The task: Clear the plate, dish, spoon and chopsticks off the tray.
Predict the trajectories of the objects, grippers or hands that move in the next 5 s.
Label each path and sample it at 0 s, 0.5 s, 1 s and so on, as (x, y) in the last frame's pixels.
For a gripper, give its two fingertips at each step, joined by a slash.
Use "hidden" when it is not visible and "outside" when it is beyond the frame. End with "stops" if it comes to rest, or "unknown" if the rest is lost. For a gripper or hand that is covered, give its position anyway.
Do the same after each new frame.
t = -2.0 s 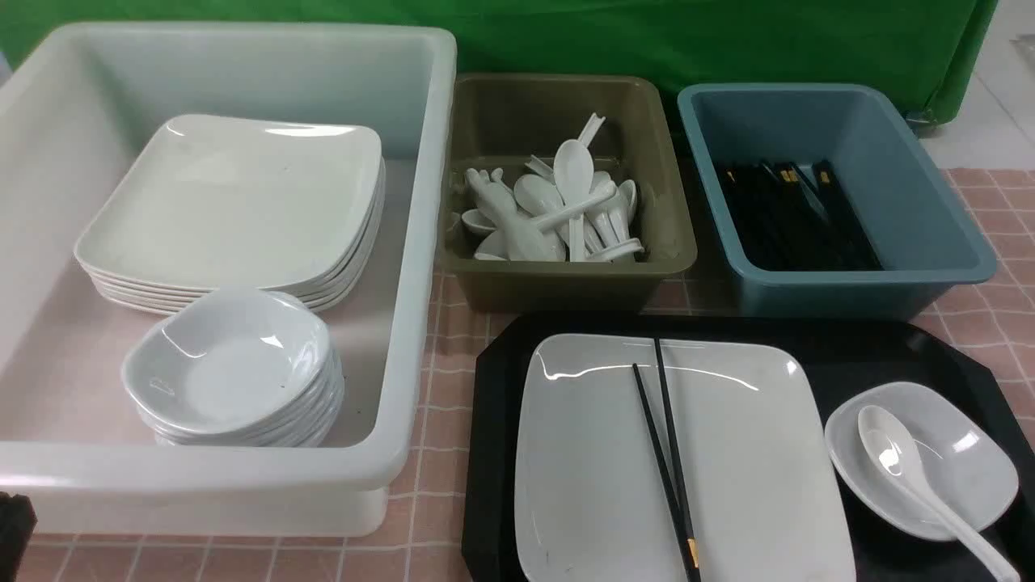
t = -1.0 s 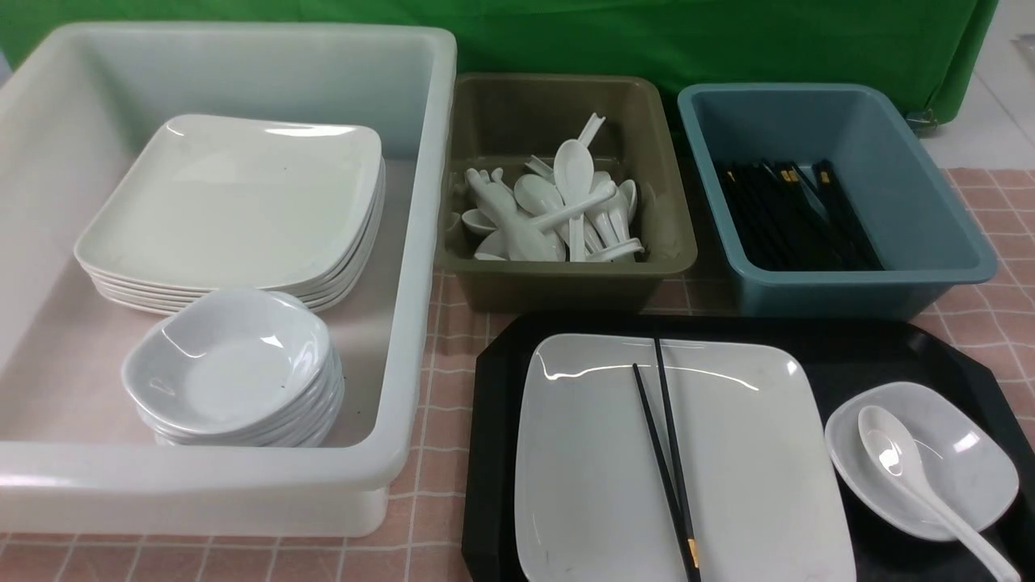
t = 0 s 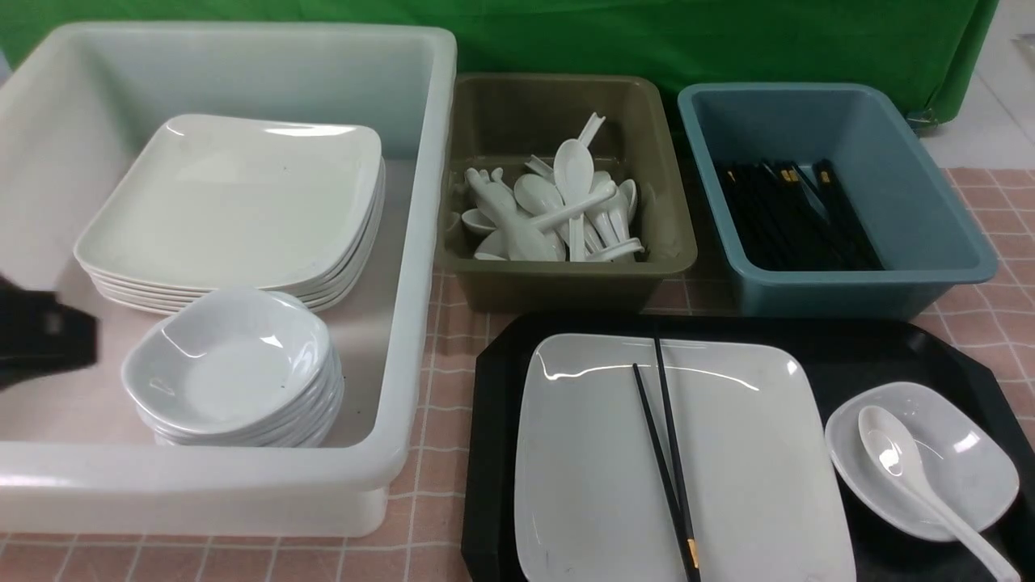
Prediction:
white soup spoon: (925, 482) (925, 482) (925, 482) (928, 490) (877, 304) (637, 116) (569, 197) hidden (566, 202) stops
robot's left gripper: (77, 331)/(81, 331) (477, 443)/(477, 443) (720, 430)/(720, 430) (721, 414)/(722, 415) (570, 245)/(571, 245) (434, 239)/(435, 239) (570, 324)/(571, 324) (670, 478)/(675, 480) (670, 496)/(733, 524) (656, 539)/(686, 554) (660, 556)/(665, 558)
robot's right gripper: outside (1022, 478)/(1027, 476) (905, 475)/(972, 463) (891, 499)/(929, 492) (827, 314)/(865, 310) (602, 104)/(636, 108) (605, 106)/(648, 109) (920, 52)/(924, 51) outside outside outside

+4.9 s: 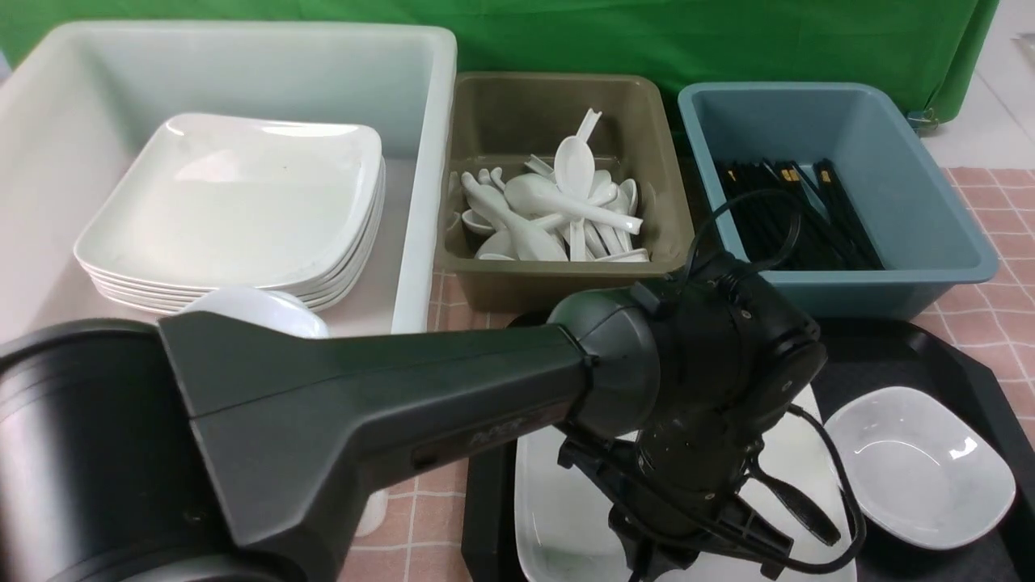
black chopstick with gold band: hidden (778, 472) (836, 272) (830, 264) (807, 222) (792, 215) (783, 212) hidden hidden (817, 222) (817, 222)
black chopstick with gold band: hidden (786, 453) (838, 255) (825, 249) (800, 212) (786, 208) (778, 205) hidden hidden (810, 217) (810, 217)
small white dish: (920, 467) (920, 467) (920, 467) (920, 467) (920, 467) (920, 467) (920, 467) (920, 467) (920, 467) (925, 468) (891, 423)
robot's left gripper: (650, 555)/(654, 557) (771, 500)/(777, 501) (850, 311)/(854, 310) (874, 318)/(878, 315) (854, 261)/(857, 257) (839, 254)/(861, 220) (786, 211)/(799, 193) (820, 167)/(821, 167) (712, 341)/(713, 342) (700, 357)/(701, 358) (701, 350)/(702, 351)
robot's right gripper: outside outside outside outside outside outside outside (1012, 429)/outside (889, 529)/(940, 473) (867, 557)/(909, 507) (895, 509)/(909, 493)

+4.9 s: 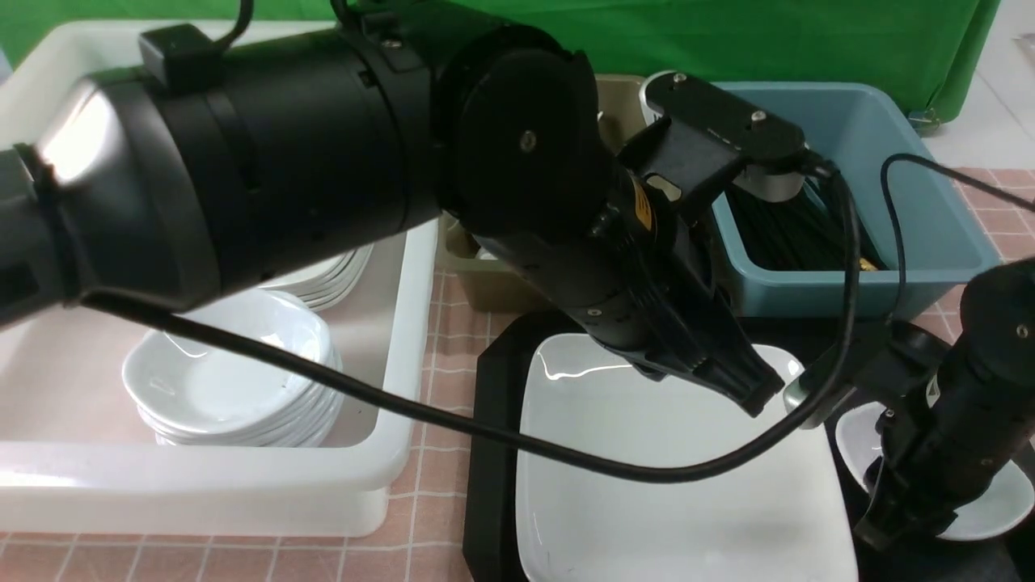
small white dish: (935, 469) (718, 240) (483, 226) (236, 356) (230, 355) stops
white square plate: (681, 466) (681, 466) (681, 466) (681, 466) (681, 466) (681, 466) (685, 455) (704, 404) (723, 353) (542, 144) (217, 65)
robot's left gripper: (703, 352)/(705, 353) (475, 129)/(477, 129) outside outside (198, 158)/(199, 158) (510, 344)/(512, 344) (532, 362)/(534, 363) (531, 362)/(533, 363) (501, 281)/(502, 281) (135, 33)/(137, 33) outside
robot's right gripper: (880, 528)/(899, 505) (857, 232)/(866, 227) (271, 261)/(280, 252) (201, 339)/(235, 299) (484, 149)/(491, 144) (875, 351)/(891, 350) (777, 371)/(834, 374) (760, 389)/(784, 388) (845, 274)/(852, 273) outside outside

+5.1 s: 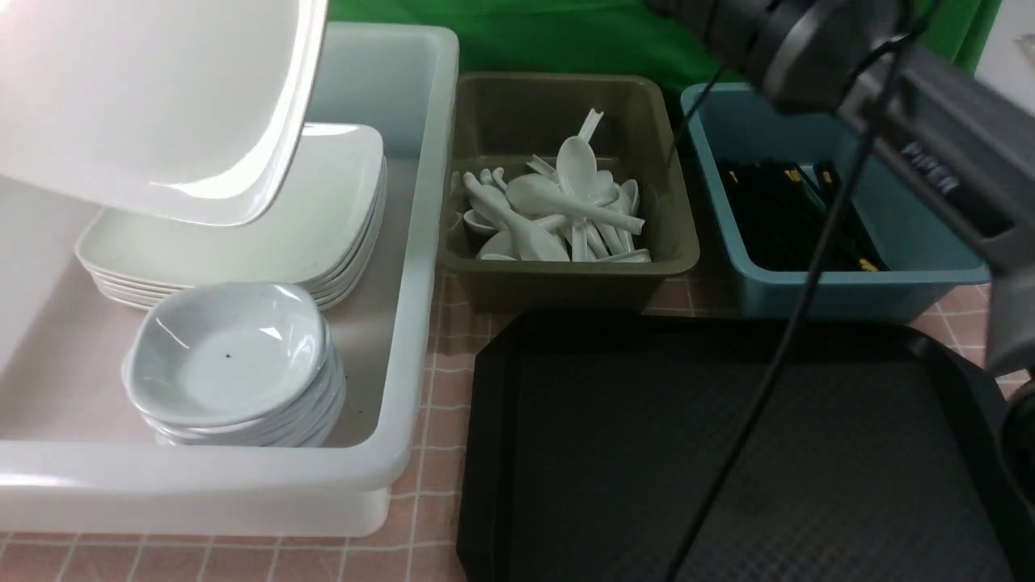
white square plate: (152, 61) (183, 99) (202, 134) (225, 181) (230, 196) stops
robot's left gripper: outside outside outside outside outside (189, 191)/(192, 191) (378, 203)/(380, 205) (212, 352)/(215, 355) (148, 386)/(151, 388) (81, 381)/(84, 383) (44, 508)/(47, 508)
robot's right gripper: outside outside (319, 33)/(328, 30) (320, 40)/(352, 31) (321, 17)/(346, 8) outside outside outside outside outside outside

